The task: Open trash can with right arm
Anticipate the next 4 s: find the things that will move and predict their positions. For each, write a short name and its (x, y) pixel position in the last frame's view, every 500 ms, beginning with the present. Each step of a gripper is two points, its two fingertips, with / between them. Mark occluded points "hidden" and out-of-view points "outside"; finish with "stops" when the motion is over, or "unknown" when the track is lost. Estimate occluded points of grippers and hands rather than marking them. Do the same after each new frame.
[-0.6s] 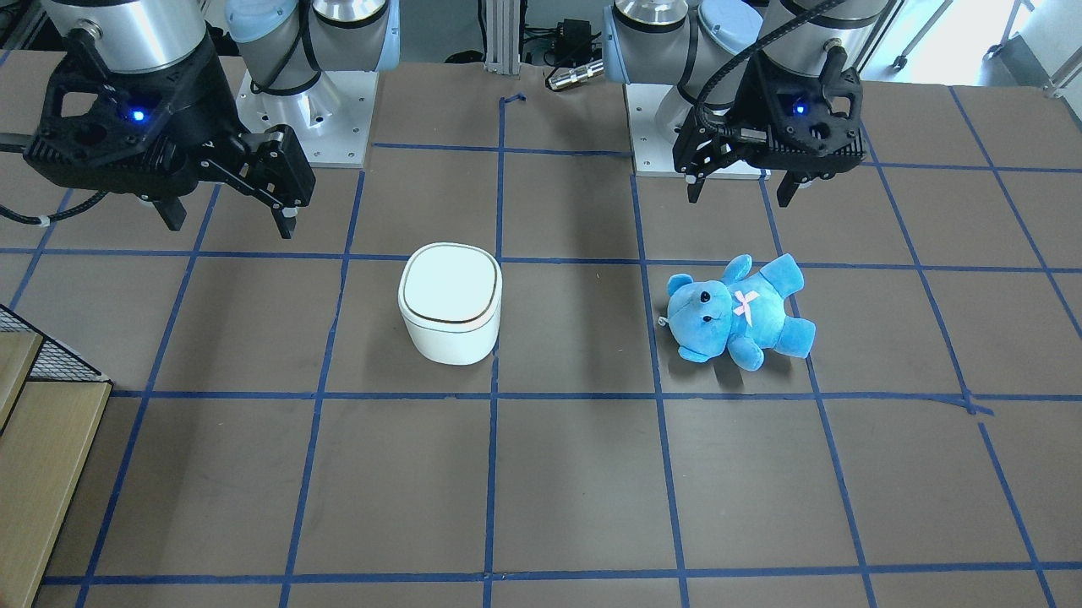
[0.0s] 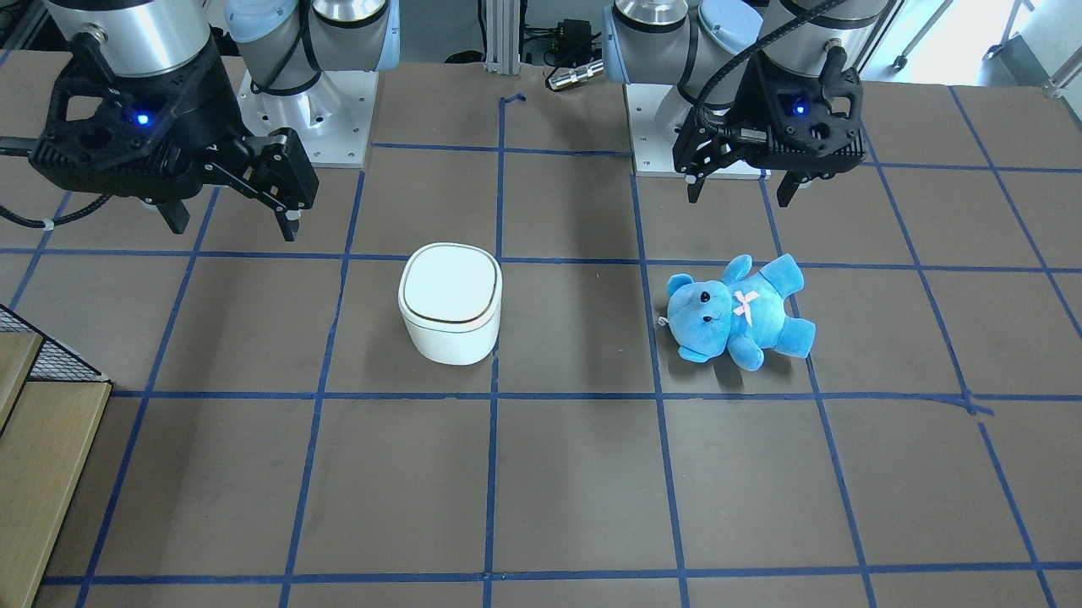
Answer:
white trash can lid: (450, 282) (450, 282) (450, 282) (450, 282) (451, 281) (451, 281) (455, 277) (462, 271) (470, 265)
robot's right gripper: (288, 234)/(187, 225) (337, 266)/(271, 263) (394, 316)/(386, 316) (405, 304)/(401, 304) (421, 285)/(416, 284) (423, 281)/(416, 280) (412, 260)/(377, 256) (372, 252)/(284, 245) (347, 254)/(256, 248)

